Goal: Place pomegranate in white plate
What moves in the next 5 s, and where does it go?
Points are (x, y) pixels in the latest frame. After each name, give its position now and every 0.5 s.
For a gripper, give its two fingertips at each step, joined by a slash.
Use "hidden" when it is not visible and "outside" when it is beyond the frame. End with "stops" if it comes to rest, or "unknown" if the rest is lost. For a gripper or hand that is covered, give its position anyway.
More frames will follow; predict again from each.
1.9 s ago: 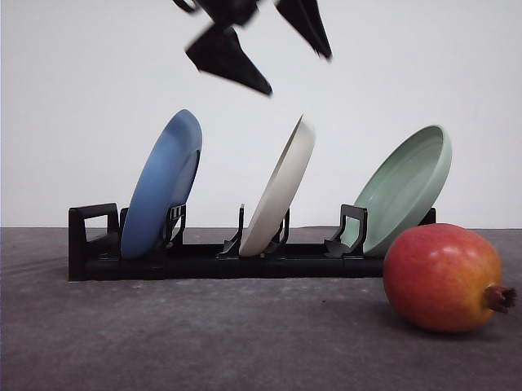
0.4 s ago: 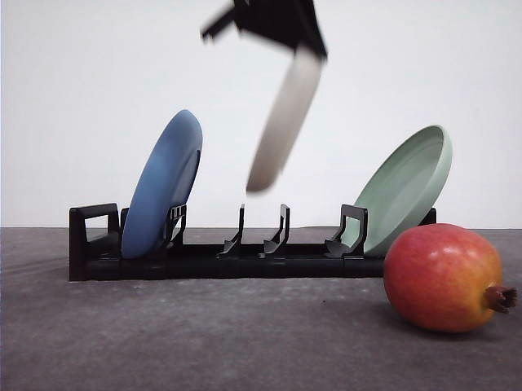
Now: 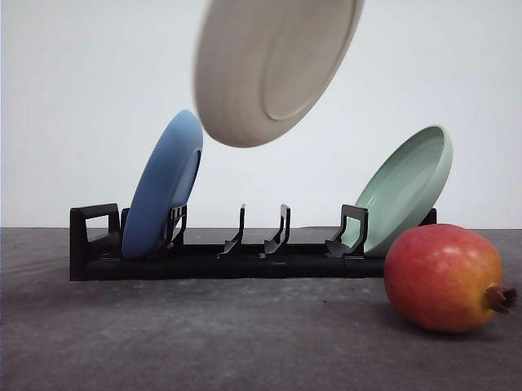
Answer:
white plate: (279, 47) (202, 108) (162, 295) (167, 329) stops
red pomegranate: (445, 278) (445, 278) (445, 278) (445, 278) (445, 278) (445, 278) (445, 278) (445, 278) (359, 225) (235, 210) (199, 263)
robot's left gripper: outside (317, 65)/(318, 65) (266, 344)/(266, 344) outside (241, 190)/(328, 208) outside outside outside outside outside outside
robot's right gripper: outside outside outside outside outside (432, 25)/(482, 91) (422, 201)/(489, 228) (415, 291)/(479, 310) (372, 246)/(418, 262) (169, 195)/(224, 219) (150, 295)/(213, 308)

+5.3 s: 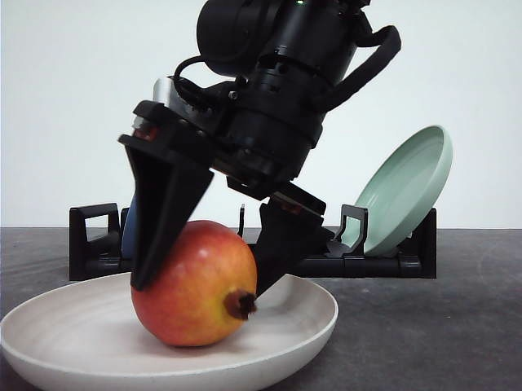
robot's right gripper: (133, 296)/(224, 314) (196, 117)/(270, 162) outside outside outside stops

